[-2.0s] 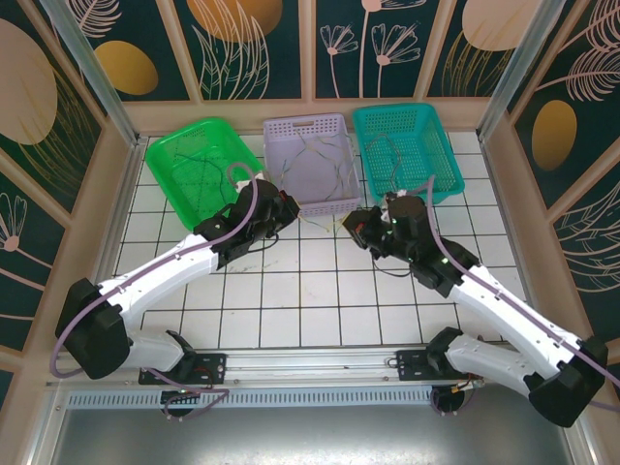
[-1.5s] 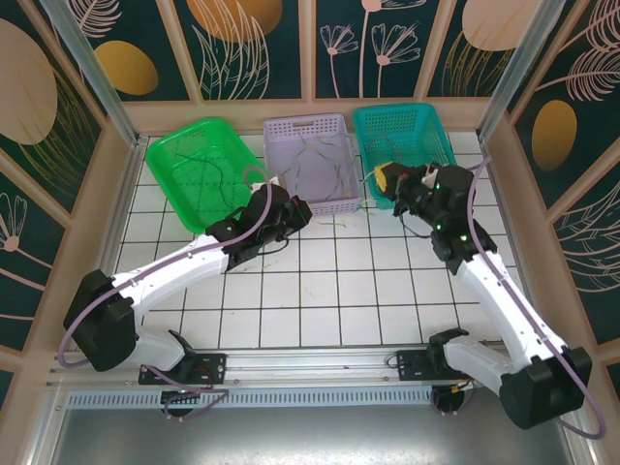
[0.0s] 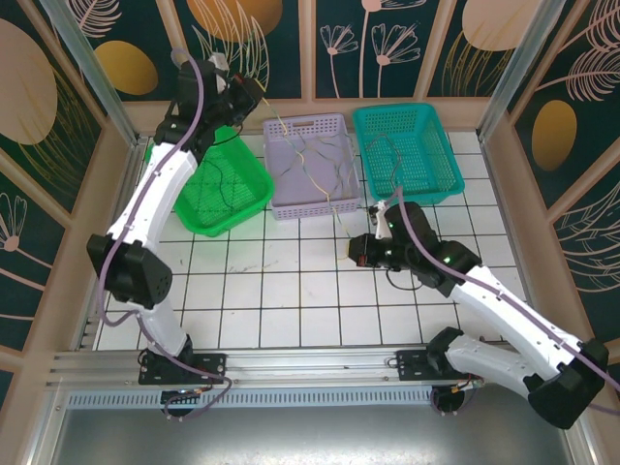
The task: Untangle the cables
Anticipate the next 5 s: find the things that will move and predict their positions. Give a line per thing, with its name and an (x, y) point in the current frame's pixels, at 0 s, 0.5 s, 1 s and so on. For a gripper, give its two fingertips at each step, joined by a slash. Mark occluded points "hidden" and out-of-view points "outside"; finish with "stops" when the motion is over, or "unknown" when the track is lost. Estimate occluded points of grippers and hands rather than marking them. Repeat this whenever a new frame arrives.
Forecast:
yellow-green cable: (307, 173) (297, 176) (302, 187) (308, 195) (304, 195) (307, 197) (316, 195) (318, 210) (322, 224) (338, 213) (354, 203)
robot's left gripper: (257, 87)/(257, 87) (243, 74)/(243, 73) (253, 80)/(253, 79) (269, 106)/(270, 105) (291, 113)/(291, 113) (291, 120)/(291, 119) (293, 122)/(293, 122) (300, 129)/(301, 129) (286, 176)/(287, 176) (267, 147)/(283, 140) (255, 126)/(263, 122)
robot's right gripper: (349, 250)/(349, 250) (333, 246)/(334, 246) (331, 247)/(332, 246) (354, 200)/(377, 194) (305, 187)/(322, 186) (316, 177)/(335, 178) (301, 192)/(313, 194) (292, 204)/(293, 203) (289, 215)/(289, 215) (321, 170)/(322, 170) (339, 166)/(339, 166)

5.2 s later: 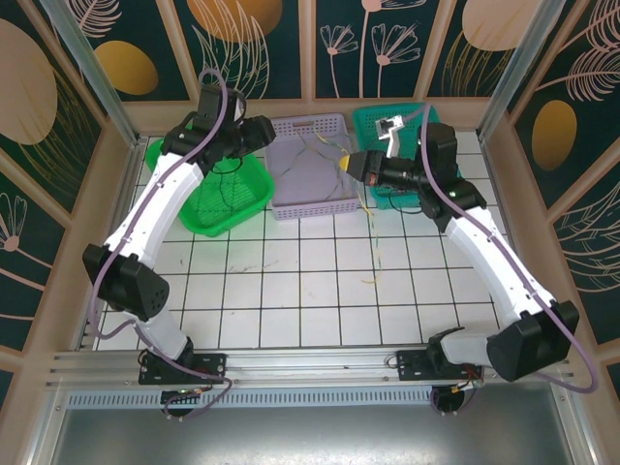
yellow-green cable: (360, 199) (351, 192) (343, 186) (337, 187) (335, 183) (338, 182) (347, 130) (322, 146) (300, 169) (295, 171) (293, 172)
robot's left gripper: (252, 139)/(268, 131) (259, 142)/(273, 126) (315, 197)/(326, 192) (327, 191)/(340, 189) (325, 197)/(329, 198) (301, 185)/(320, 196) (268, 198)/(295, 206) (242, 211)/(268, 211) (247, 217)/(272, 217) (246, 217)/(271, 216) (233, 214)/(262, 207)
robot's right gripper: (341, 162)/(341, 163) (325, 151)/(325, 151) (327, 145)/(327, 146) (321, 144)/(322, 144) (334, 151)/(334, 151) (347, 179)/(348, 179) (346, 119)/(347, 119) (305, 160)/(305, 160) (307, 183)/(307, 183) (304, 175)/(315, 178) (316, 158)/(333, 162)

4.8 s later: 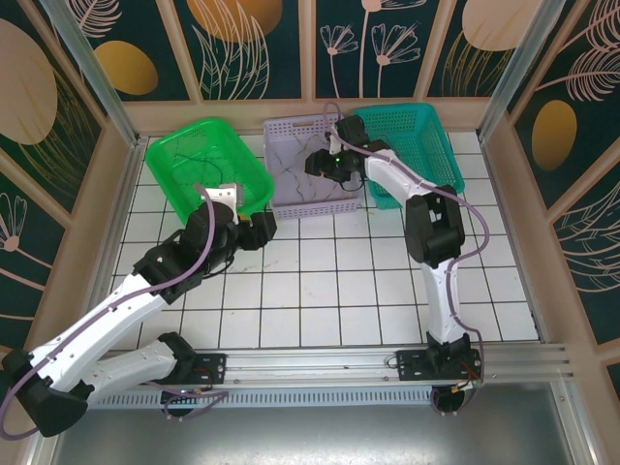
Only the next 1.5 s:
robot's left gripper: (246, 217)/(270, 216) (196, 215)/(228, 198) (151, 257)/(185, 240) (153, 230)/(187, 218)
robot's right gripper: (307, 170)/(321, 174) (376, 154)/(410, 164) (431, 229)/(464, 242) (424, 212)/(456, 220)

